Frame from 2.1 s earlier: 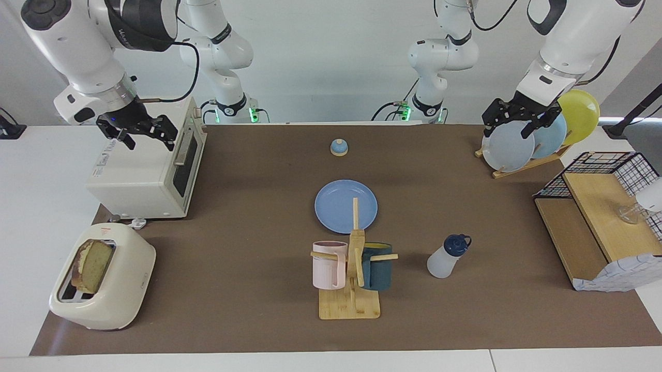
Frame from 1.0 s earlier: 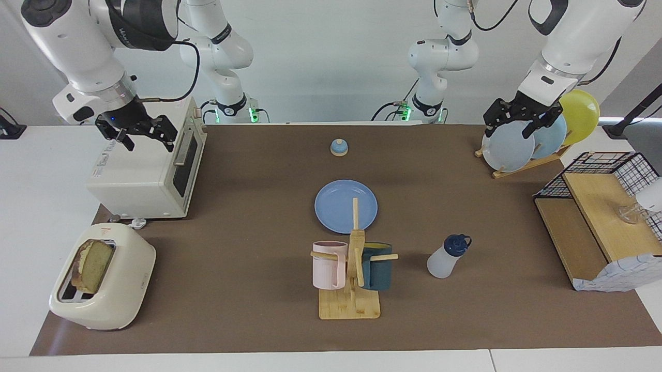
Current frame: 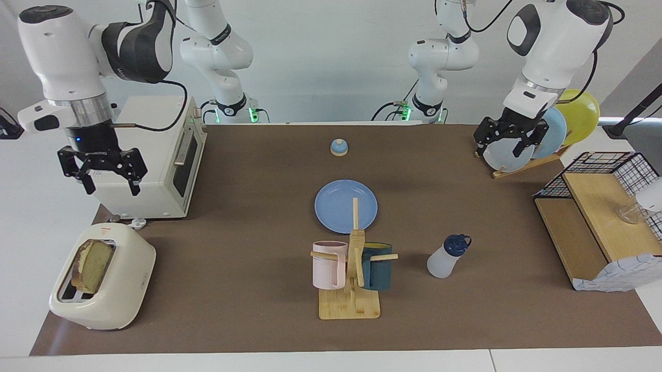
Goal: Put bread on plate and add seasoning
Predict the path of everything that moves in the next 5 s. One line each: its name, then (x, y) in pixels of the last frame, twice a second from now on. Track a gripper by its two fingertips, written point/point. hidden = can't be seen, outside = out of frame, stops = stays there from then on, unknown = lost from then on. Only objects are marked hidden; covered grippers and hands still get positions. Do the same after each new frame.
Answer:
slice of bread: (91, 269) (91, 269) (91, 269) (91, 269) (91, 269) (85, 263) (91, 250) (176, 215) (261, 194) (324, 182) (349, 185)
robot's left gripper: (483, 153)/(517, 154) (452, 176)/(484, 178) (437, 195)/(467, 198) (432, 215)/(460, 216) (428, 225)/(455, 226) (429, 238)/(457, 239) (429, 243)/(457, 244) (431, 251)/(460, 250) (432, 256)/(461, 255) stops
robot's right gripper: (94, 193)/(136, 194) (69, 213)/(116, 214) (62, 230)/(108, 231) (64, 249)/(107, 251) (78, 256)/(96, 256) (71, 255)/(77, 255) (80, 232)/(84, 232) (164, 199)/(168, 198) (247, 183)/(250, 183) (321, 168)/(324, 167) (348, 173)/(350, 172)

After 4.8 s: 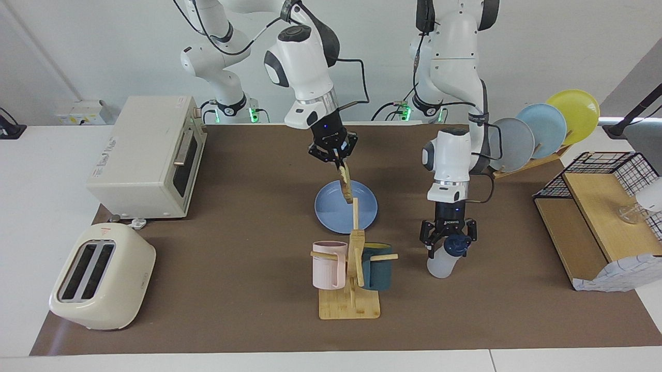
slice of bread: (346, 183) (354, 189) (355, 194) (350, 196) (344, 197) (336, 199) (333, 201) stops
seasoning bottle with blue cap: (447, 256) (447, 256) (447, 257) (448, 258) (450, 259) (456, 257) (465, 250) (477, 238) (474, 199) (456, 165) (441, 151)
robot's left gripper: (433, 258)/(463, 256) (434, 259)/(463, 257) (435, 260)/(462, 258) (441, 263)/(456, 262) (442, 263)/(456, 262) (450, 263)/(463, 262) (458, 253)/(471, 252) (469, 240)/(483, 239) (465, 202)/(480, 205) (450, 163)/(463, 172) (438, 149)/(446, 159)
robot's right gripper: (341, 170)/(343, 170) (354, 177)/(356, 176) (351, 182)/(353, 181) (343, 185)/(345, 184) (327, 191)/(329, 190) (320, 193)/(326, 191) (310, 192)/(336, 186) (306, 194)/(335, 188) (314, 174)/(345, 168) (323, 161)/(354, 154) (338, 138)/(367, 131)

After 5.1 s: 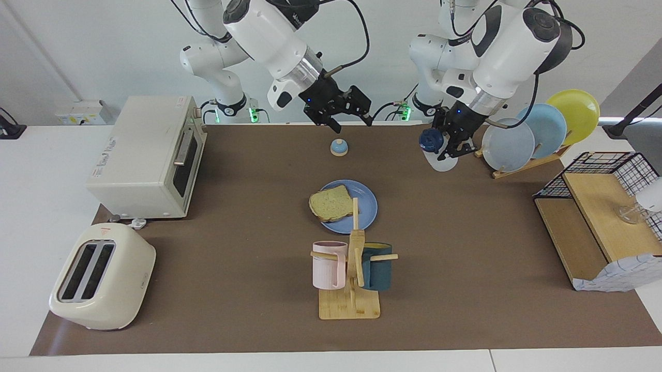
seasoning bottle with blue cap: (439, 149) (422, 144) stops
robot's left gripper: (435, 148)/(443, 159) (419, 142)/(425, 153) (415, 140)/(419, 150) stops
robot's right gripper: (341, 132)/(370, 125) (364, 115)/(389, 107) (382, 113)/(400, 106) (385, 122)/(400, 117) (391, 123)/(404, 118) (392, 124)/(403, 120) (391, 125)/(402, 121) (392, 129)/(403, 125) (399, 124)/(409, 120) stops

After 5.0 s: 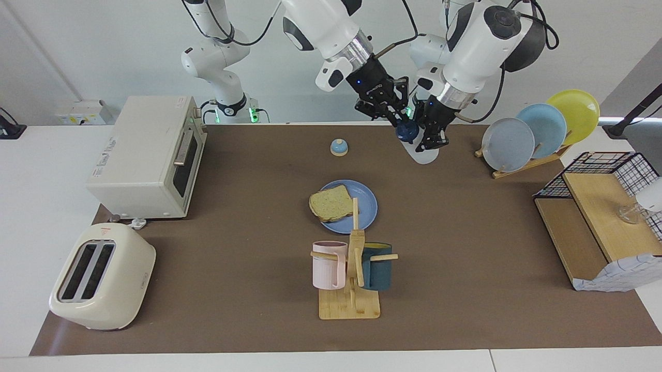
seasoning bottle with blue cap: (418, 142) (418, 142) (419, 143) (419, 143) (419, 143) (418, 143) (419, 143) (423, 147) (414, 154) (405, 162) (390, 174)
robot's left gripper: (415, 140)/(420, 150) (415, 140)/(420, 150) (416, 140)/(421, 150) (415, 141)/(421, 151) (416, 141)/(422, 151) (414, 140)/(419, 150) (416, 141)/(421, 152) (422, 144)/(428, 154) (413, 152)/(418, 161) (399, 168)/(403, 175) (390, 174)/(393, 181)
robot's right gripper: (398, 125)/(408, 121) (398, 126)/(406, 123) (399, 125)/(404, 124) (399, 127)/(403, 126) (399, 130)/(402, 130) (392, 137)/(395, 137) (334, 156)/(358, 154) (231, 166)/(264, 165) (168, 137)/(206, 138) (162, 144)/(200, 144) (152, 144)/(190, 144)

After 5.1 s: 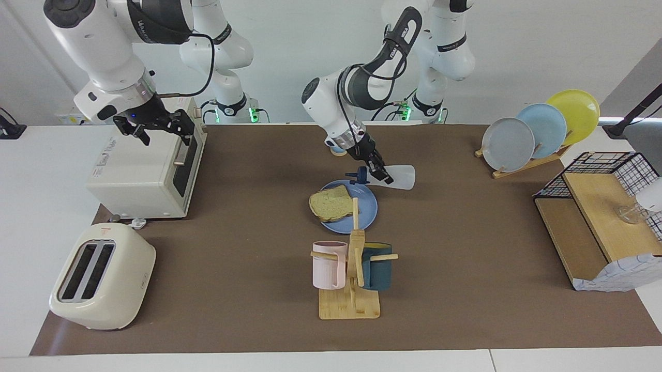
seasoning bottle with blue cap: (386, 177) (386, 183) (400, 187) (403, 187) (395, 181) (409, 190) (402, 191) (388, 185) (400, 190) stops
robot's left gripper: (389, 175)/(391, 182) (393, 182)/(394, 190) (414, 190)/(416, 196) (404, 185)/(404, 192) (392, 176)/(392, 183) (424, 196)/(427, 203) (407, 192)/(408, 199) (395, 184)/(395, 191) (421, 196)/(423, 203) (399, 189)/(400, 196) (406, 194)/(410, 200)

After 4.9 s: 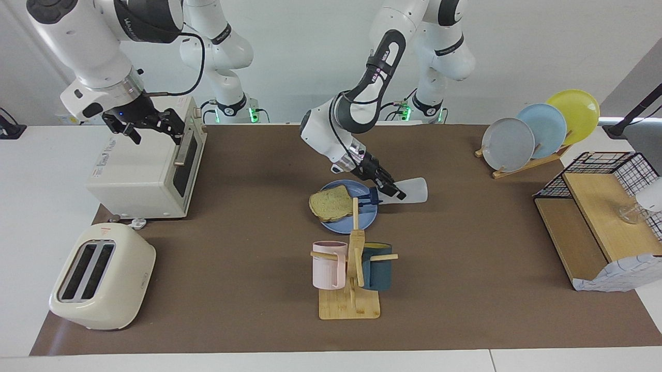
seasoning bottle with blue cap: (398, 191) (417, 195) (445, 193) (450, 208) (435, 218) (432, 215) stops
robot's left gripper: (403, 193)/(406, 199) (432, 191)/(440, 196) (440, 191)/(452, 196) (444, 214)/(458, 216) (429, 222)/(442, 223) (427, 216)/(439, 218) (425, 216)/(438, 218) (427, 218)/(440, 220) (426, 219)/(438, 221) (423, 218)/(441, 221) (420, 214)/(449, 219)

